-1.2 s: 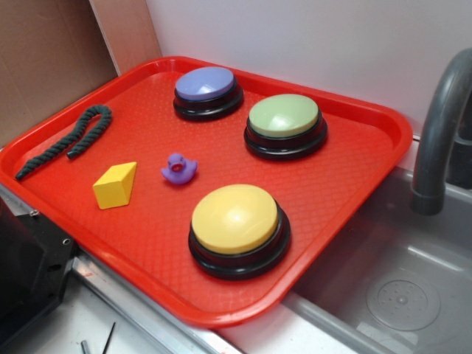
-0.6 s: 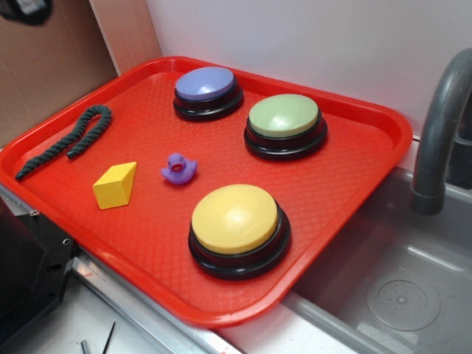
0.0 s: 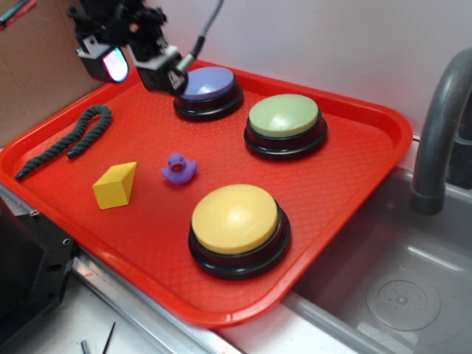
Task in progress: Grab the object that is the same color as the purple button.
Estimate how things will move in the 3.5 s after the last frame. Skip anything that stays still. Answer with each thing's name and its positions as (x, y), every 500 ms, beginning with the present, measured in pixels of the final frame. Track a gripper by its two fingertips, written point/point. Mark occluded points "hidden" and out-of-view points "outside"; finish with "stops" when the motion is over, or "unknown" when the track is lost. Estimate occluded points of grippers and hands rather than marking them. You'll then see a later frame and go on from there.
purple rubber duck: (179, 170) (179, 170) (179, 170) (175, 169) (145, 124) (108, 63) (89, 28) (78, 10)
robot's right gripper: (120, 84)/(165, 93) (132, 132)/(181, 141) (158, 165)/(202, 178) (164, 179)/(201, 189) (161, 169)/(191, 179) (103, 78)/(136, 89) (75, 33)/(109, 43) (74, 22)/(106, 29)

